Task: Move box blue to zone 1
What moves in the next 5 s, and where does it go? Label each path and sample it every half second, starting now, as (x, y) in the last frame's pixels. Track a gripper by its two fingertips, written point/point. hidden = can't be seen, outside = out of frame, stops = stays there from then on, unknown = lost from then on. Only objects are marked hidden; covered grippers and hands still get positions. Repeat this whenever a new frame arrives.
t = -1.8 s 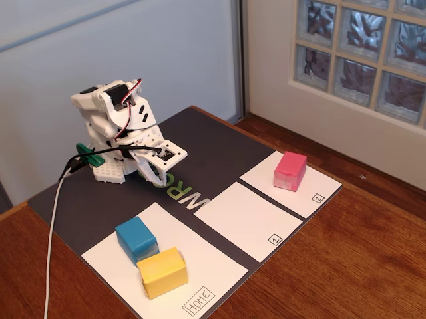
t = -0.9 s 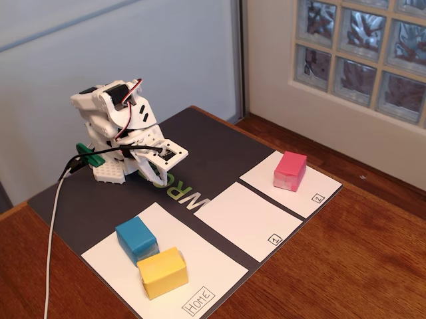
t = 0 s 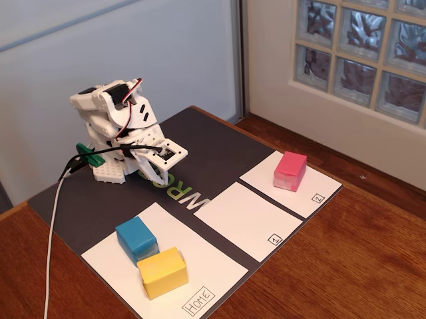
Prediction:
gripper: (161, 184)/(161, 184) (162, 172)/(162, 172) (163, 158)/(163, 158) (151, 157)/(151, 157) (125, 182)/(125, 182) (126, 205)/(126, 205) (133, 221)/(123, 226) (148, 219)/(111, 241) (152, 229)/(116, 252) (153, 236)/(128, 253) (152, 235)/(137, 246)

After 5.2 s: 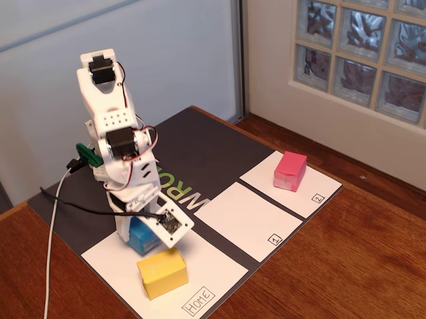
blue box: (140, 232) (137, 196) (152, 184) (178, 187) (204, 191) (228, 196) (242, 205) (244, 207) (244, 208) (242, 211) (240, 213)
gripper: (150, 226)/(135, 237) (143, 197)/(126, 208) (164, 160)/(150, 170) (189, 170)/(175, 180) (212, 189)/(199, 200) (241, 193)/(229, 205) (253, 200)/(241, 211) (255, 203)/(243, 213) (254, 206)/(242, 218) (251, 209)/(232, 227) (248, 198)/(220, 222)

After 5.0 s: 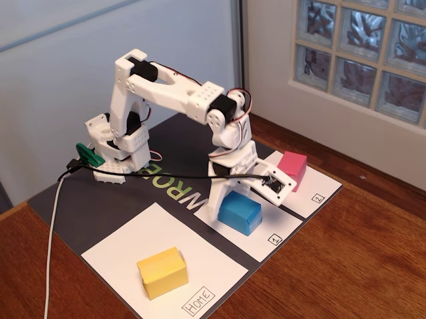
gripper: (248, 198)/(220, 222) (242, 175)/(211, 202) (218, 152)/(202, 165) (184, 151)/(183, 151) (157, 164)/(157, 164) (155, 179)/(155, 180) (159, 187)/(158, 187) stops

